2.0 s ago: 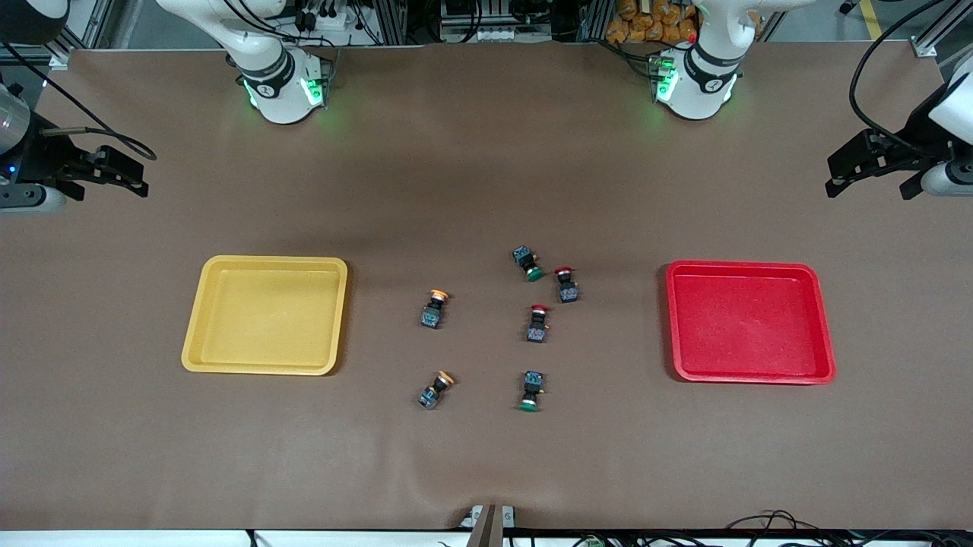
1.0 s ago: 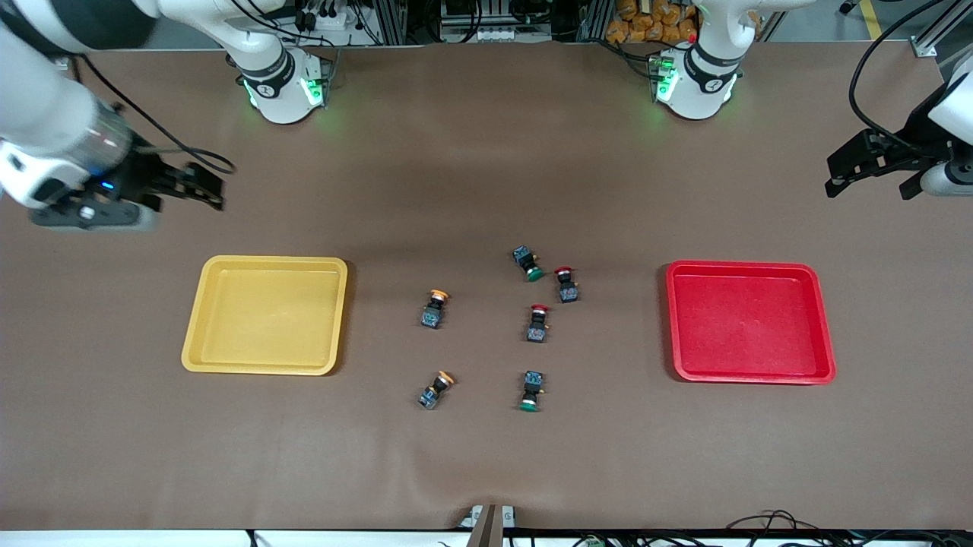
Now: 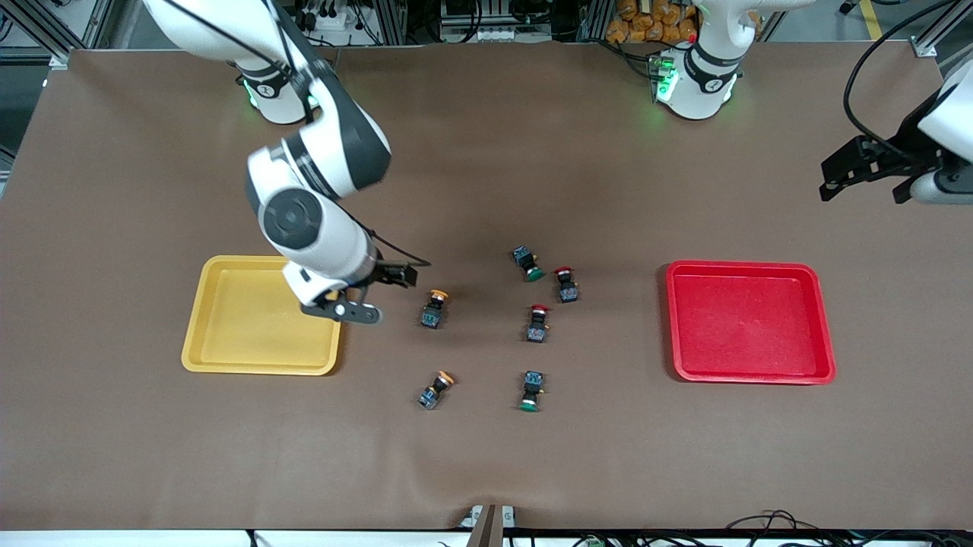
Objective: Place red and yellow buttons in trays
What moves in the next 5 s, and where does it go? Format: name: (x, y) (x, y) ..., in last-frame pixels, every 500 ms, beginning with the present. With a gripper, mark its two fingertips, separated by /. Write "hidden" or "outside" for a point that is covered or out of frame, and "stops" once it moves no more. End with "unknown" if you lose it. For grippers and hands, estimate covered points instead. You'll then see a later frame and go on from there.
yellow push button: (433, 308) (433, 308) (433, 308) (433, 308) (433, 308) (426, 310) (317, 281) (207, 275) (205, 306) (228, 323) (230, 324)
robot's left gripper: (825, 197)/(893, 198) (796, 220)/(858, 223) (747, 239)/(804, 245) (677, 273)/(729, 276) (609, 282)/(655, 279) (572, 293)/(614, 288) (551, 295)/(591, 289) (554, 297)/(593, 290) (558, 291)/(596, 284) (559, 288)/(596, 282) (565, 290)/(583, 287)
robot's right gripper: (357, 275)/(402, 281) (398, 304)/(438, 311) (416, 305)/(455, 312) (414, 307)/(453, 313) (424, 312)/(441, 314) (418, 314)/(434, 317) (321, 281)/(341, 283) (180, 274)/(201, 273) (198, 308)/(215, 305) (221, 327)/(237, 323) (213, 330)/(236, 322)

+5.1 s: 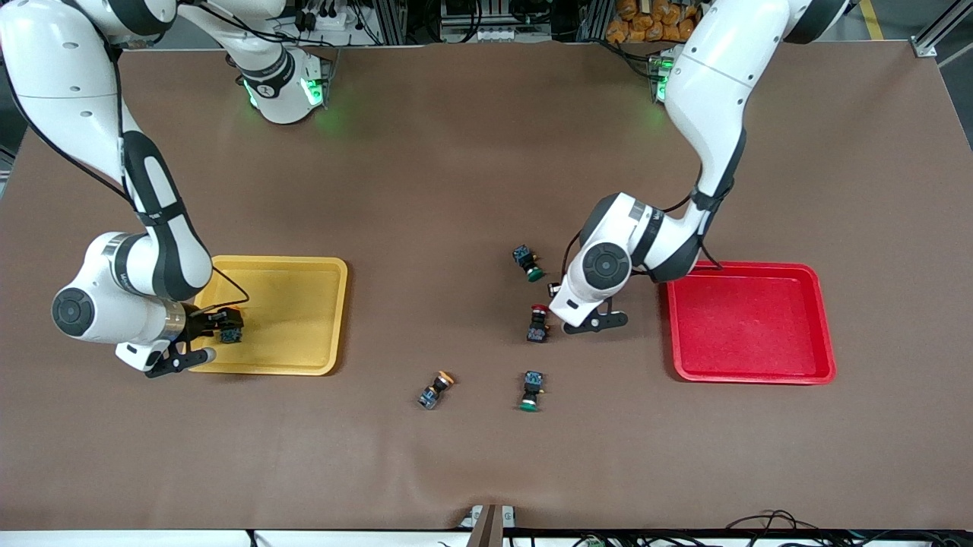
yellow push button: (436, 389) (436, 389) (436, 389) (436, 389) (434, 388) (421, 383) (394, 370) (321, 329) (248, 289) (260, 297) (272, 309)
red push button: hidden (635, 283) (715, 283) (739, 303) (759, 319) (762, 320) (765, 321) hidden hidden (765, 321) (765, 321)
robot's left gripper: (566, 292)/(585, 289) (627, 292)/(648, 289) (710, 291)/(732, 291) (756, 312)/(778, 314) (749, 329)/(768, 332) (753, 329)/(772, 332) (753, 323)/(773, 326) (745, 317)/(786, 323) (707, 310)/(752, 318) (630, 304)/(676, 311) (559, 307)/(602, 310)
robot's right gripper: (211, 331)/(237, 322) (229, 341)/(270, 334) (334, 338)/(375, 351) (404, 371)/(430, 399) (407, 378)/(432, 406) (416, 392)/(424, 402) (382, 381)/(392, 392) (285, 325)/(300, 334) (228, 290)/(244, 295) (251, 311)/(265, 313) (263, 320)/(277, 322)

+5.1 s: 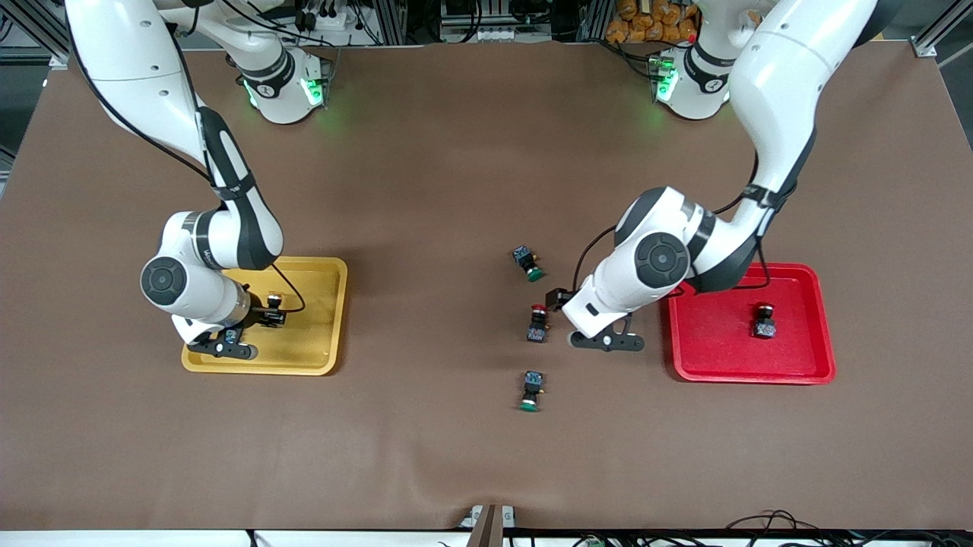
red push button: (537, 324) hidden hidden hidden hidden hidden (708, 307) (716, 309) stops
robot's left gripper: (555, 309)/(598, 312) (532, 316)/(573, 319) (521, 323)/(561, 325) (523, 327)/(550, 329) (561, 339)/(581, 338) (666, 323)/(688, 326) (700, 314)/(721, 318) (707, 311)/(727, 315) (706, 313)/(733, 319) (741, 301)/(791, 309) (793, 247)/(860, 256)
robot's right gripper: (264, 320)/(277, 322) (253, 317)/(284, 321) (191, 283)/(236, 285) (83, 208)/(137, 208) (86, 183)/(140, 181) (51, 186)/(111, 186) (41, 204)/(102, 202) (36, 204)/(99, 201) (30, 203)/(95, 199) (15, 200)/(82, 196) (14, 200)/(82, 196)

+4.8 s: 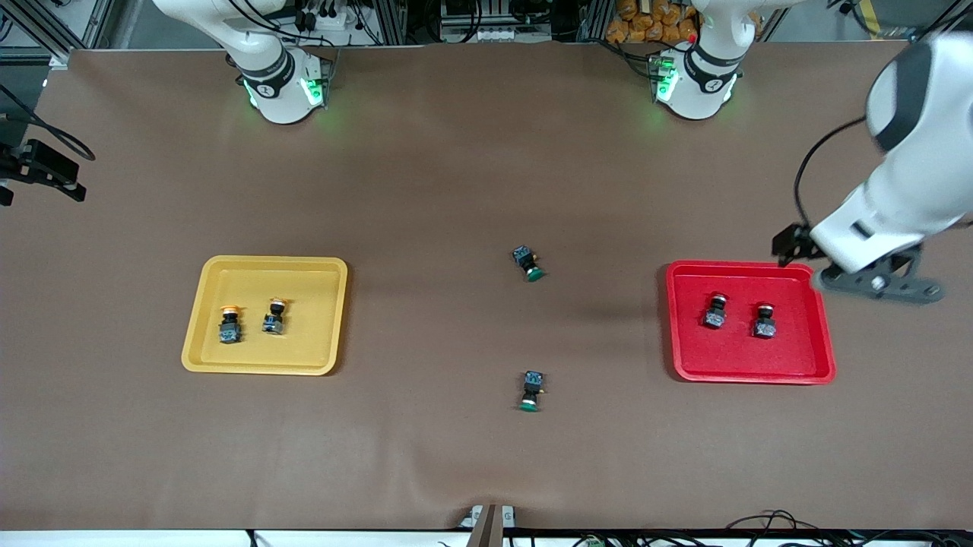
robot's left gripper: (782, 265)/(844, 274) (790, 225)/(858, 236) (807, 219)/(875, 226) (824, 215)/(894, 221) (839, 181)/(914, 186) (849, 185)/(914, 185) (857, 192)/(921, 189) (844, 194)/(909, 192) stops

